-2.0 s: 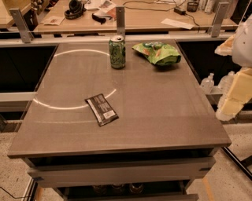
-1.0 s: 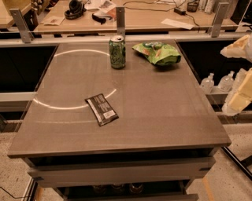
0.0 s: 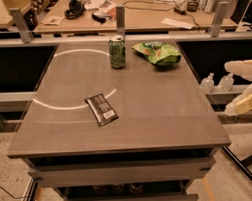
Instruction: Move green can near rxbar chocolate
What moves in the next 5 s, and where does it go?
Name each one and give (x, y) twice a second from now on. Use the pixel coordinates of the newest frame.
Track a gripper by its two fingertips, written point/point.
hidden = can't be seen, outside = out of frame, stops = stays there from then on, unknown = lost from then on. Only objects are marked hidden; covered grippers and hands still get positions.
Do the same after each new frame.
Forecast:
robot gripper with cream fingers: (227, 111)/(226, 66) (226, 108)/(220, 65) (217, 102)/(215, 62) (206, 95)/(210, 58) (194, 87)/(205, 54) (181, 81)/(198, 52) (168, 76)/(192, 50) (163, 76)/(188, 46) (157, 72)/(183, 42) (152, 69)/(179, 38) (143, 65)/(169, 35)

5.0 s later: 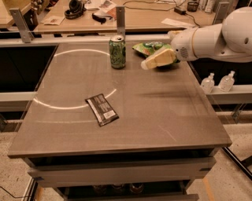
robot gripper with cream fingers: (143, 65)/(169, 35) (134, 64)/(157, 34) (128, 64)/(148, 35) (125, 63)/(142, 35) (121, 61)/(137, 33) (118, 61)/(135, 37) (115, 61)/(133, 39) (110, 62)/(126, 40) (109, 60)/(123, 41) (112, 58)/(122, 42) (114, 55)/(121, 43)

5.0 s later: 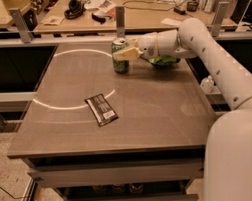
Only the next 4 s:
green soda can: (120, 55) (120, 59) (119, 62) (117, 64) (114, 67) (110, 70) (105, 75) (104, 78) (103, 79)
robot gripper with cream fingers: (114, 55)/(121, 43) (115, 60)/(122, 46) (114, 63)/(120, 49) (112, 66)/(117, 51) (109, 69)/(114, 53) (105, 73)/(110, 56) (100, 77)/(106, 60) (99, 80)/(104, 62) (98, 80)/(104, 63)

